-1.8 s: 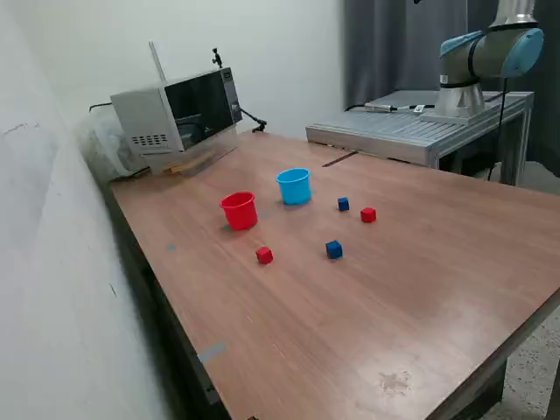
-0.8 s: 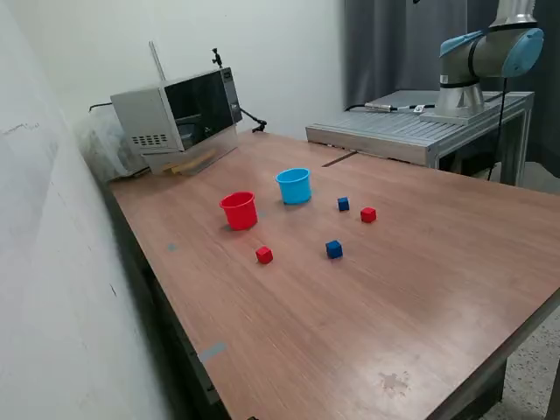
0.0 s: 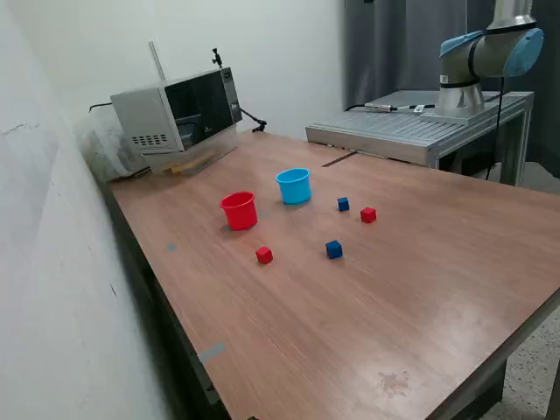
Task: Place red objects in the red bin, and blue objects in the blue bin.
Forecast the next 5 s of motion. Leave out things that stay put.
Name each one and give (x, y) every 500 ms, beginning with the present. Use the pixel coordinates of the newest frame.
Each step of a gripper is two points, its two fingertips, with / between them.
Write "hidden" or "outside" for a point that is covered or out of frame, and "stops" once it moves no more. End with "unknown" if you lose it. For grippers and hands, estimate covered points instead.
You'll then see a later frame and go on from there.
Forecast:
blue cube: (343, 204) (343, 204) (343, 204) (343, 204) (343, 204) (343, 204) (343, 204) (343, 204) (342, 204) (332, 196) (314, 176)
gripper: (368, 5)/outside (351, 81)/(366, 82) (337, 139)/(344, 150) (334, 158)/(340, 171) (339, 169)/(345, 184) (339, 179)/(345, 194) (340, 184)/(347, 199) (343, 191)/(351, 206) (349, 207)/(349, 207) (339, 205)/(339, 205) (323, 174)/(323, 174)

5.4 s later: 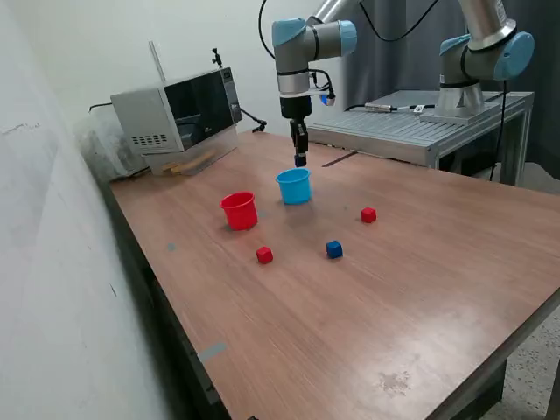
blue cube: (333, 249) (333, 249) (333, 249) (333, 249) (333, 249) (333, 249) (333, 249) (334, 249) (334, 249) (334, 249) (330, 231)
gripper: (302, 163)/(302, 163) (294, 163)/(294, 163) (294, 164)/(294, 164) (294, 135)/(299, 145) (321, 64)/(338, 65) (335, 80)/(362, 80) (327, 167)/(349, 180) (334, 205)/(354, 222) (335, 225)/(353, 245) (330, 233)/(346, 255) (337, 252)/(337, 252)

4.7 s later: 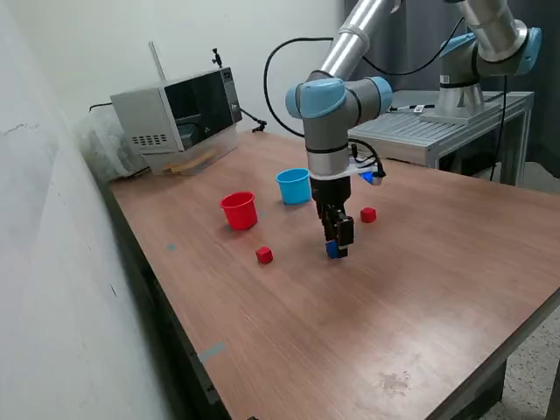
blue cube: (334, 249) (327, 219) (320, 188) (306, 172) (292, 156) (291, 161) hidden hidden hidden hidden hidden
gripper: (335, 245)/(341, 254) (335, 250)/(335, 250) (323, 190)/(323, 190) (297, 147)/(297, 147) (290, 152)/(290, 152) (294, 164)/(294, 164) (292, 168)/(292, 168) (290, 141)/(294, 153) (322, 97)/(342, 102) (358, 116)/(391, 119) (362, 177)/(395, 184)

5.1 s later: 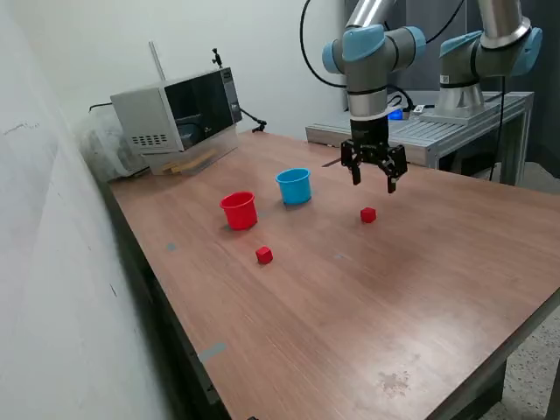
red cube: (368, 214) (368, 214) (366, 214) (361, 189) (345, 147) (289, 123) (246, 161) (240, 183) (237, 185) hidden hidden
gripper: (360, 184)/(393, 192) (352, 205)/(381, 214) (364, 216)/(364, 216) (362, 207)/(362, 207) (350, 141)/(350, 141) (279, 122)/(279, 122) (239, 162)/(239, 162) (235, 184)/(235, 184) (232, 185)/(232, 185) (229, 178)/(234, 185) (224, 142)/(234, 152)

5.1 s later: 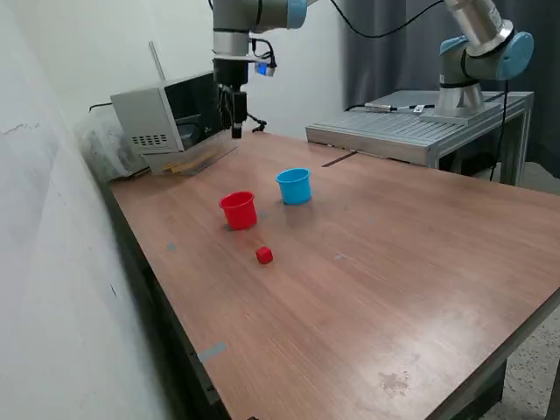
red cube: (264, 255) (264, 255) (264, 255) (264, 255) (264, 255) (264, 255) (264, 255) (264, 254) (261, 246) (256, 210) (249, 175)
gripper: (226, 128)/(236, 137) (261, 76)/(286, 78) (264, 141)/(291, 148) (266, 208)/(289, 222) (266, 228)/(289, 244) (255, 235)/(275, 251) (249, 234)/(268, 251) (251, 239)/(269, 256) (260, 253)/(260, 253) (256, 246)/(256, 246) (250, 166)/(250, 166)

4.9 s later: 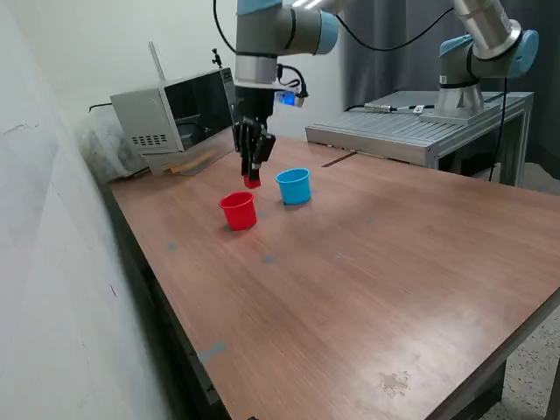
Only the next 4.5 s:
red cube: (252, 180) (238, 154) (240, 186) (237, 194) hidden hidden hidden hidden hidden hidden
gripper: (250, 182)/(250, 182) (236, 150)/(236, 150) (236, 183)/(236, 183) (234, 192)/(234, 192) (228, 172)/(238, 185) (253, 82)/(268, 88) (323, 1)/outside outside outside (406, 10)/(441, 6)

